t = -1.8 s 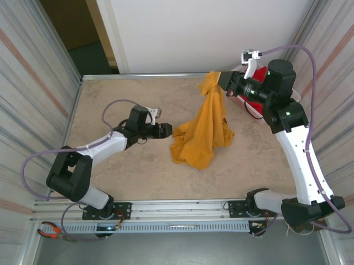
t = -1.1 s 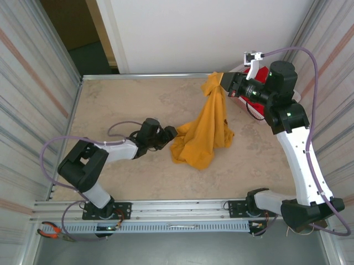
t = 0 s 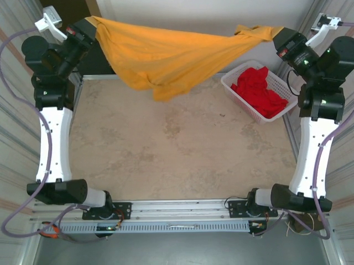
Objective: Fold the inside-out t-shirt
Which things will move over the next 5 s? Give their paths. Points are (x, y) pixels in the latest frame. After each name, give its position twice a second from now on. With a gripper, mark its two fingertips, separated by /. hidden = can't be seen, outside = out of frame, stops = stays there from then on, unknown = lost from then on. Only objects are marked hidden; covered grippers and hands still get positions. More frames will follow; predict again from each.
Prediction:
orange t-shirt: (171, 55) (192, 75) (176, 117) (166, 132) (167, 132) (167, 131) (170, 132) (175, 134) (181, 120) (187, 114) (182, 132)
robot's left gripper: (95, 21)/(95, 21) (106, 40)/(106, 40) (127, 74)/(129, 72) (126, 87)/(131, 81) (146, 158)/(155, 155) (153, 167)/(163, 164) (151, 149)/(151, 148) (123, 115)/(123, 115) (97, 47)/(97, 47) (117, 57)/(118, 57) (126, 74)/(127, 72)
robot's right gripper: (277, 29)/(277, 30) (285, 27)/(285, 27) (217, 48)/(217, 48) (194, 80)/(204, 84) (185, 169)/(196, 168) (178, 179)/(188, 178) (202, 152)/(202, 152) (239, 121)/(239, 121) (270, 79)/(270, 79) (248, 91)/(248, 91) (233, 124)/(233, 124)

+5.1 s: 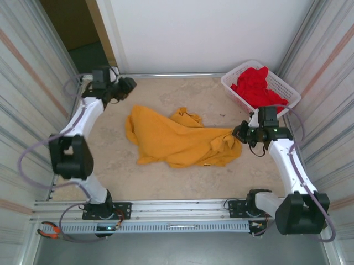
orange t-shirt: (179, 139) (179, 141) (179, 141) (179, 141) (179, 141) (179, 141) (182, 139) (184, 109) (182, 72) (185, 77) (184, 67)
robot's left gripper: (133, 88)/(136, 84) (134, 116)/(141, 112) (135, 151)/(143, 145) (141, 146)/(141, 146) (136, 135)/(137, 134) (137, 134)/(137, 134) (136, 133)/(136, 133) (105, 69)/(105, 69) (75, 22)/(75, 22) (74, 5)/(74, 5) (90, 5)/(90, 5)
robot's right gripper: (233, 133)/(233, 133) (231, 128)/(240, 134) (223, 142)/(234, 147) (221, 141)/(234, 146) (222, 135)/(234, 138) (227, 137)/(237, 139) (233, 139)/(233, 139) (271, 68)/(271, 69) (312, 38)/(312, 39) (292, 15)/(292, 15) (287, 7)/(287, 8)

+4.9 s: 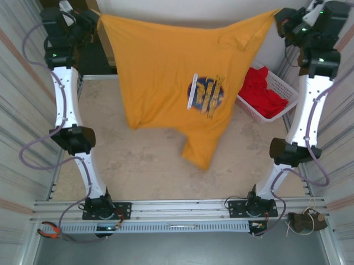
orange t-shirt: (182, 75) (189, 48) (182, 73) (186, 116) (184, 116) (182, 115) (180, 115) (180, 115) (178, 114) (179, 133) (181, 135)
robot's left gripper: (98, 15)/(98, 14) (88, 16)/(88, 16) (86, 12)/(86, 12) (131, 70)/(131, 70) (123, 67)/(129, 62) (131, 128)/(140, 125) (133, 139)/(141, 137) (130, 134)/(131, 134) (107, 99)/(107, 99) (120, 108)/(121, 108) (116, 131)/(123, 126)
robot's right gripper: (276, 14)/(276, 14) (283, 25)/(283, 25) (295, 10)/(295, 10) (227, 58)/(227, 58) (217, 57)/(230, 64) (221, 129)/(235, 136) (219, 138)/(233, 145) (230, 137)/(230, 137) (259, 107)/(259, 107) (240, 117)/(241, 118) (232, 126)/(243, 134)

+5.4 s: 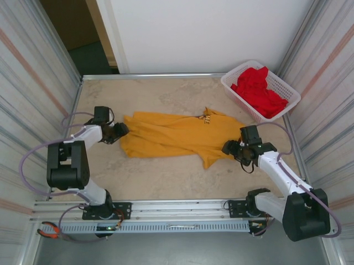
orange t-shirt: (181, 135) (181, 135) (182, 129) (182, 122) (174, 134) (174, 135) (172, 125) (172, 125) (171, 125) (179, 128) (184, 126)
robot's left gripper: (119, 136)/(127, 131) (123, 130)/(128, 126) (114, 105)/(115, 105) (87, 81)/(87, 81) (107, 83)/(108, 83) (123, 94)/(126, 91) (112, 105)/(121, 97) (122, 161)/(132, 152) (127, 162)/(131, 159) (126, 147)/(126, 147) (130, 122)/(133, 118)
robot's right gripper: (226, 150)/(238, 157) (226, 152)/(231, 155) (239, 120)/(239, 120) (277, 95)/(277, 95) (242, 68)/(242, 69) (209, 65)/(213, 68) (213, 96)/(224, 102) (218, 147)/(231, 154) (219, 149)/(219, 149) (228, 136)/(228, 136) (219, 106)/(227, 113)

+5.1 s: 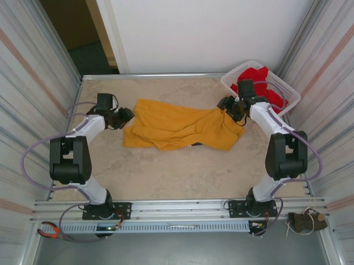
orange t-shirt: (185, 126) (185, 126) (185, 125) (187, 125) (194, 130) (194, 130) (194, 130) (186, 115) (182, 113) (180, 123) (180, 132)
robot's left gripper: (129, 121)/(133, 116) (121, 127)/(129, 120) (122, 132)/(130, 125) (122, 134)/(130, 127) (134, 146)/(141, 141) (136, 142)/(142, 138) (137, 139)/(141, 136) (130, 118)/(130, 118) (99, 63)/(100, 63) (111, 73)/(112, 73) (135, 111)/(136, 111)
robot's right gripper: (220, 107)/(228, 114) (227, 140)/(237, 148) (228, 140)/(229, 140) (242, 121)/(242, 121) (242, 153)/(242, 153) (242, 153)/(242, 153) (242, 153)/(242, 153) (246, 135)/(246, 135) (270, 87)/(270, 87) (261, 93)/(261, 94) (242, 131)/(242, 131)

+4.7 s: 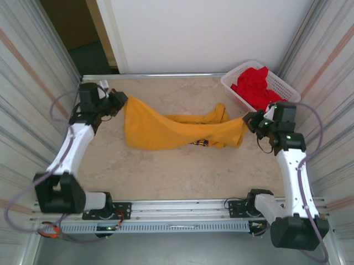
orange t-shirt: (180, 128) (181, 132) (182, 132) (182, 132) (182, 132) (182, 117) (178, 95) (185, 109) (191, 130) (189, 139) (187, 147)
robot's left gripper: (128, 97)/(128, 97) (133, 110)/(138, 105) (132, 126)/(139, 122) (130, 129)/(137, 126) (132, 127)/(137, 125) (126, 103)/(126, 103) (95, 59)/(95, 59) (73, 43)/(73, 43) (123, 98)/(123, 98) (131, 110)/(131, 109) (130, 108)/(131, 108)
robot's right gripper: (244, 117)/(244, 117) (243, 129)/(243, 129) (243, 128)/(243, 128) (243, 128)/(243, 128) (243, 128)/(243, 128) (249, 110)/(249, 110) (279, 76)/(279, 76) (309, 51)/(309, 51) (257, 83)/(257, 83) (231, 112)/(238, 118) (222, 131)/(229, 135)

